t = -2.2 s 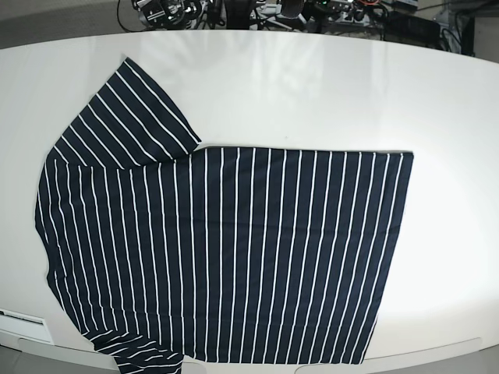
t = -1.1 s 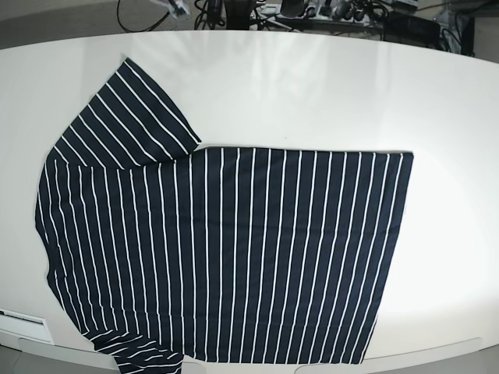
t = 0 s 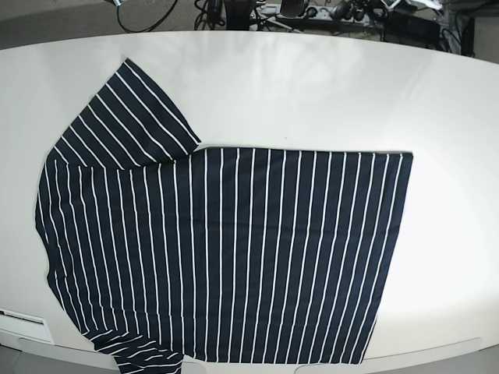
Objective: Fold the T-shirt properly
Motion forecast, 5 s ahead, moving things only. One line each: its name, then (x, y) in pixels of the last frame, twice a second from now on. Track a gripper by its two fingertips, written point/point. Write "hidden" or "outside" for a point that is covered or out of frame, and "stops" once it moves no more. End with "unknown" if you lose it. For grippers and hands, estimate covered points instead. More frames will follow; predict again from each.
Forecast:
robot's left gripper: outside (370, 24)/(370, 23) (385, 89)/(384, 88) (416, 132)/(408, 110) (402, 140)/(400, 115) (378, 163)/(377, 142) (382, 155)/(382, 153) stops
robot's right gripper: outside/(118, 0) (104, 18)/(103, 19) (144, 63)/(143, 64) (138, 102)/(137, 103) (138, 100)/(136, 101) (138, 99)/(136, 100) (134, 102)/(133, 103) (60, 143)/(59, 144) (62, 146)/(43, 161) (72, 154)/(58, 166) (59, 161)/(57, 162)

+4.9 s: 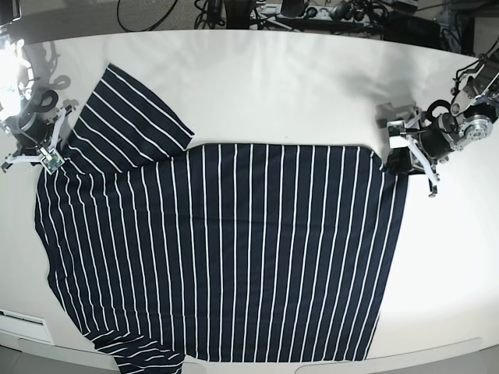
navy striped T-shirt: (210, 238) (207, 235) (207, 212) (203, 191) (200, 180) (196, 210) (196, 221) (202, 231) (203, 232) (201, 225) (199, 213)
robot's left gripper: (383, 152)/(383, 150) (386, 147)/(385, 145) (393, 129)/(393, 127) (388, 101)/(388, 100) (388, 85)/(388, 83) (392, 179)/(390, 177) (397, 194)/(396, 193) (410, 223)/(407, 220) (419, 233)/(419, 232) (363, 213)/(362, 212) (373, 173)/(373, 172)
robot's right gripper: (64, 157)/(59, 161) (39, 161)/(38, 162) (35, 136)/(33, 137) (30, 92)/(29, 93) (18, 90)/(16, 91) (16, 162)/(14, 163) (32, 186)/(31, 187) (43, 220)/(30, 227) (53, 221)/(52, 221) (73, 190)/(72, 190) (56, 161)/(55, 162)

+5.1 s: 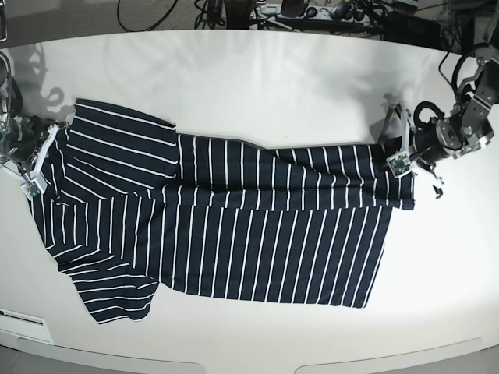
navy striped T-shirt: (198, 211) (197, 209) (196, 207) (195, 194) (192, 166) (190, 146) (189, 134) stops
robot's left gripper: (373, 168)/(373, 167) (369, 159)/(368, 159) (368, 174)/(368, 174) (366, 151)/(365, 151) (356, 96)/(356, 96) (361, 80)/(361, 80) (378, 90)/(378, 89) (376, 119)/(376, 118) (390, 150)/(390, 149) (426, 203)/(426, 203) (406, 242)/(406, 242)
robot's right gripper: (56, 163)/(55, 164) (54, 147)/(53, 147) (68, 173)/(67, 173) (66, 138)/(65, 139) (66, 105)/(65, 105) (54, 74)/(53, 75) (49, 81)/(48, 82) (46, 102)/(45, 103) (66, 111)/(44, 125) (68, 127)/(44, 140) (66, 121)/(43, 134)

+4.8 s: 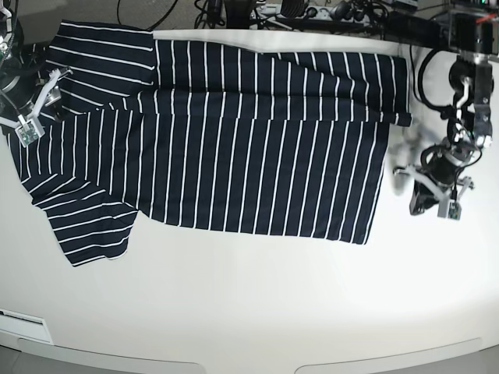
navy striped T-shirt: (189, 136) (189, 136) (189, 136) (190, 135) (190, 135) (191, 135) (192, 136) (204, 138) (203, 124) (200, 107) (200, 104)
robot's left gripper: (410, 215)/(410, 215) (383, 242)/(367, 244) (335, 226)/(331, 227) (337, 224)/(336, 224) (338, 222)/(337, 222) (338, 222)/(338, 222) (337, 222)/(336, 222) (354, 243)/(353, 243) (349, 197)/(348, 197) (374, 148)/(373, 148) (373, 129)/(364, 118)
robot's right gripper: (66, 123)/(43, 136) (64, 122)/(41, 134) (64, 123)/(40, 135) (33, 203)/(11, 206) (30, 215)/(21, 205) (71, 208)/(60, 201) (64, 208)/(63, 207) (57, 204)/(55, 205) (53, 198)/(51, 200) (53, 156)/(51, 158) (59, 150)/(42, 163)

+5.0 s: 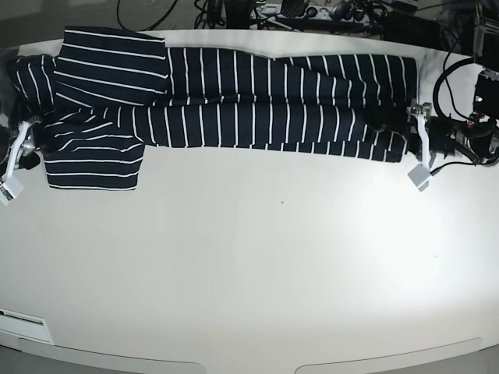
navy striped T-shirt: (200, 104) (203, 107) (203, 107) (204, 106) (207, 104) (210, 101) (210, 101) (210, 101) (210, 101) (212, 103) (215, 118)
robot's left gripper: (373, 129)/(364, 118) (374, 134)/(362, 119) (374, 134)/(363, 119) (374, 134)/(362, 119) (374, 134)/(363, 119) (374, 134)/(363, 119) (374, 134)/(363, 119) (374, 134)/(363, 119) (374, 134)/(363, 119) (374, 134)/(363, 119) (397, 167)/(384, 152)
robot's right gripper: (59, 150)/(42, 163) (73, 182)/(51, 190) (70, 172)/(50, 173) (80, 189)/(78, 190) (94, 150)/(93, 151) (79, 114)/(78, 115) (79, 87)/(77, 88) (77, 107)/(69, 116) (66, 134)/(65, 135) (80, 120)/(79, 120) (101, 121)/(100, 121)

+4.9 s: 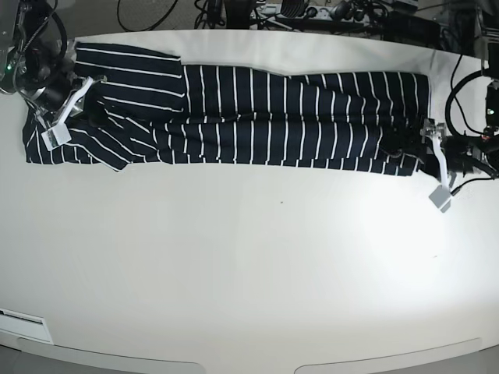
navy striped T-shirt: (221, 116) (191, 128) (173, 129) (173, 129) (173, 129) (175, 129) (180, 129) (186, 129) (207, 129) (215, 131) (220, 132)
robot's left gripper: (391, 159)/(377, 144) (439, 203)/(424, 193) (452, 204)/(437, 199) (427, 138)/(416, 138) (373, 136)/(364, 135) (357, 136)/(339, 133) (327, 141)/(310, 140) (319, 146)/(317, 146) (376, 153)/(374, 152) (404, 162)/(402, 162) (387, 169)/(386, 168)
robot's right gripper: (107, 115)/(106, 115) (76, 137)/(75, 137) (41, 161)/(29, 160) (8, 168)/outside (4, 171)/outside (0, 172)/outside outside (13, 183)/outside (49, 177)/(29, 184) (93, 156)/(91, 157) (97, 138)/(96, 138)

